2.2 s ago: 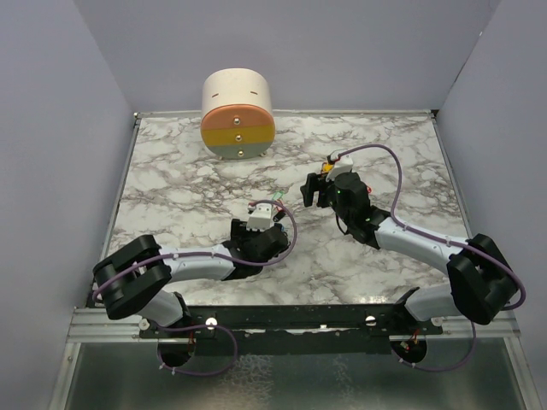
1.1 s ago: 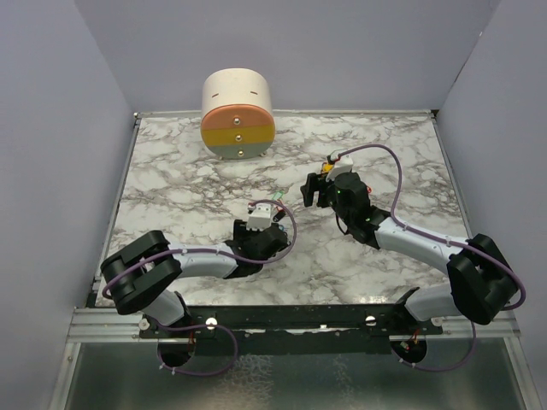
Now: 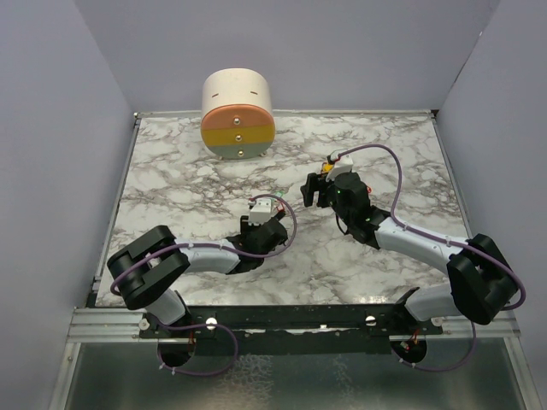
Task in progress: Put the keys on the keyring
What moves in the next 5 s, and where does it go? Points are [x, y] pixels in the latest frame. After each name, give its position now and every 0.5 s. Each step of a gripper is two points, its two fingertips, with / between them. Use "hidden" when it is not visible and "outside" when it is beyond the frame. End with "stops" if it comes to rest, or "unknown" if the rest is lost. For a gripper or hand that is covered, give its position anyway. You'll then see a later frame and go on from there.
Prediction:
robot's left gripper: [253, 233]/[267, 234] [252, 232]/[262, 232] [252, 231]/[259, 231] [253, 230]/[258, 231] [251, 230]/[259, 230] [250, 229]/[258, 230] [255, 230]/[256, 230] [252, 226]/[252, 226] [253, 219]/[254, 219] [250, 221]/[250, 221] [249, 222]/[250, 222]
robot's right gripper: [302, 187]/[325, 182] [302, 187]/[325, 182] [302, 187]/[325, 182] [302, 187]/[325, 182] [302, 187]/[325, 182] [302, 187]/[324, 182] [302, 187]/[324, 183] [289, 195]/[306, 188] [283, 197]/[296, 193] [277, 191]/[288, 189] [277, 194]/[287, 193]

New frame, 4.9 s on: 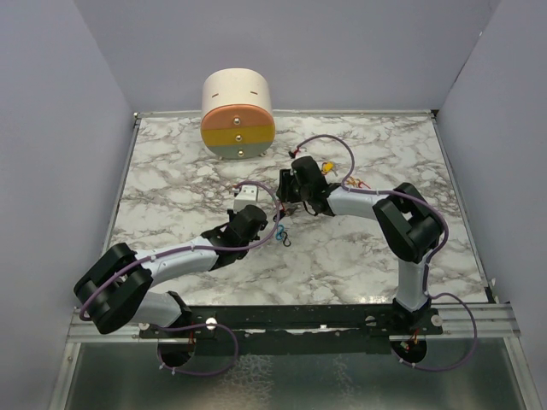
key with red tag: [280, 208] [280, 208] [280, 208] [282, 208] [290, 208] [292, 204] [291, 204] [288, 206] hidden hidden hidden
robot's left gripper: [249, 222]/[250, 222] [249, 222]/[249, 222] [247, 223]/[247, 223] [246, 223]/[247, 223] [247, 223]/[247, 223] [260, 210]/[261, 210] [268, 205]/[269, 206] [271, 206]/[271, 206] stops
robot's right gripper: [277, 194]/[288, 192] [275, 198]/[285, 197] [275, 199]/[283, 199] [278, 200]/[279, 200] [288, 201]/[289, 201] [293, 197]/[294, 196] [288, 201]/[289, 200] [285, 206]/[286, 205] [280, 207]/[280, 207] stops

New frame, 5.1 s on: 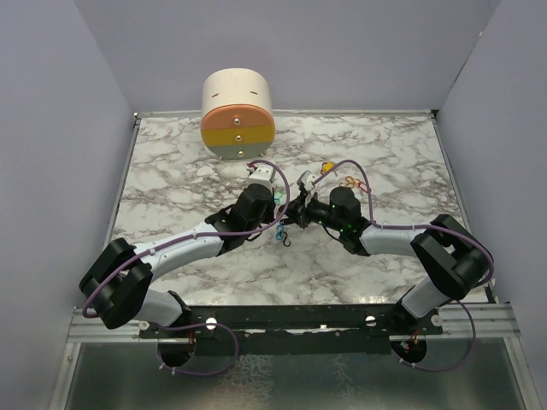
robot's left gripper: [273, 203]/[273, 204] [273, 205]/[273, 205] [273, 205]/[273, 206] [273, 205]/[273, 205] [273, 205]/[273, 205] [274, 206]/[274, 206] [274, 206]/[275, 206] [274, 207]/[274, 207] [274, 207]/[275, 207] [269, 206]/[281, 209] [251, 203]/[279, 207]
robot's right gripper: [278, 209]/[279, 208] [278, 209]/[279, 208] [278, 209]/[279, 208] [279, 209]/[279, 208] [279, 209]/[279, 208] [279, 208]/[280, 207] [280, 206]/[281, 205] [281, 204]/[282, 203] [283, 203]/[284, 202] [286, 201]/[286, 200] [299, 191]/[300, 190]

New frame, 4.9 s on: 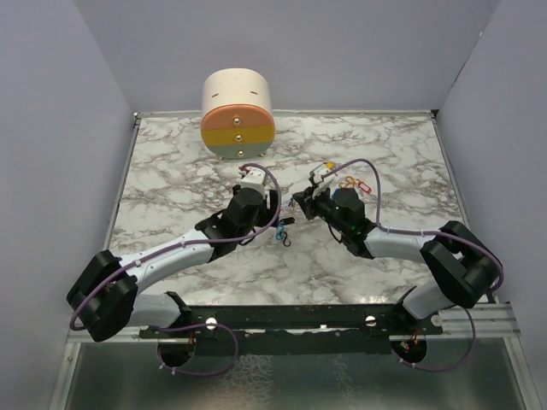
key with red tag: [290, 203] [314, 195] [319, 192] [319, 189] [321, 193] [324, 196] stops
robot's left gripper: [257, 204]/[278, 208] [248, 204]/[277, 208] [248, 205]/[277, 208] [248, 206]/[277, 210] [248, 208]/[277, 212] [250, 208]/[278, 212] [253, 217]/[278, 220] [260, 229]/[285, 234] [259, 228]/[284, 233] [255, 225]/[281, 229] [246, 226]/[271, 228]
robot's right gripper: [294, 194]/[295, 193] [322, 184]/[323, 183] [322, 185]/[323, 185] [321, 180]/[322, 180] [315, 179]/[329, 177] [309, 190]/[323, 186] stops

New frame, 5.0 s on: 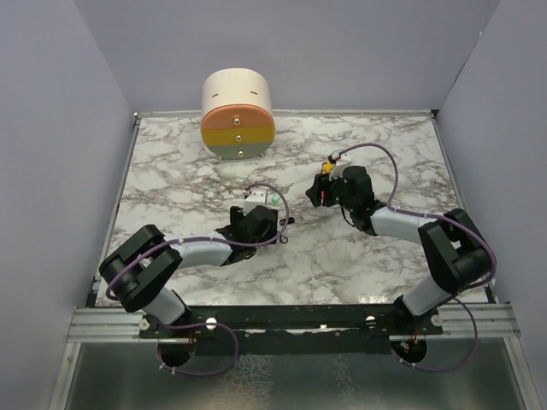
robot's left gripper: [245, 226]/[271, 228] [242, 225]/[268, 227] [244, 226]/[270, 229] [249, 227]/[274, 230] [247, 229]/[272, 232] [240, 233]/[266, 236] [242, 227]/[268, 230] [235, 236]/[261, 239] [238, 238]/[263, 241] [249, 233]/[265, 235] [253, 232]/[265, 234]

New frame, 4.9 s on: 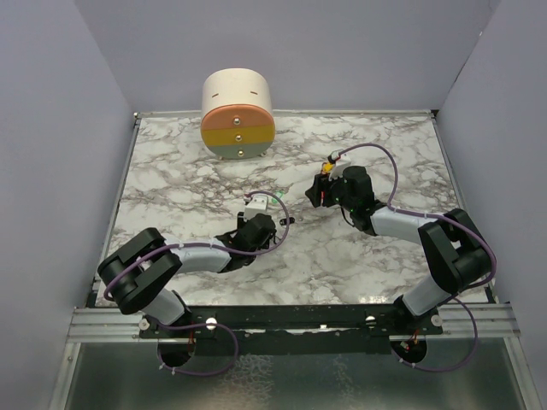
robot's left gripper: [253, 231]/[265, 233] [253, 233]/[264, 235] [259, 233]/[263, 233] [257, 232]/[266, 234] [256, 233]/[267, 235] [255, 235]/[263, 236] [260, 235]/[261, 235] [259, 234]/[259, 234] [260, 227]/[261, 228] [250, 223]/[264, 225] [248, 220]/[262, 222]
robot's right gripper: [306, 192]/[320, 188] [306, 192]/[320, 188] [306, 192]/[320, 188] [306, 192]/[320, 188] [306, 192]/[320, 188] [306, 192]/[320, 188] [306, 192]/[320, 188] [293, 194]/[305, 189] [285, 195]/[297, 189] [288, 197]/[300, 192] [290, 195]/[302, 190]

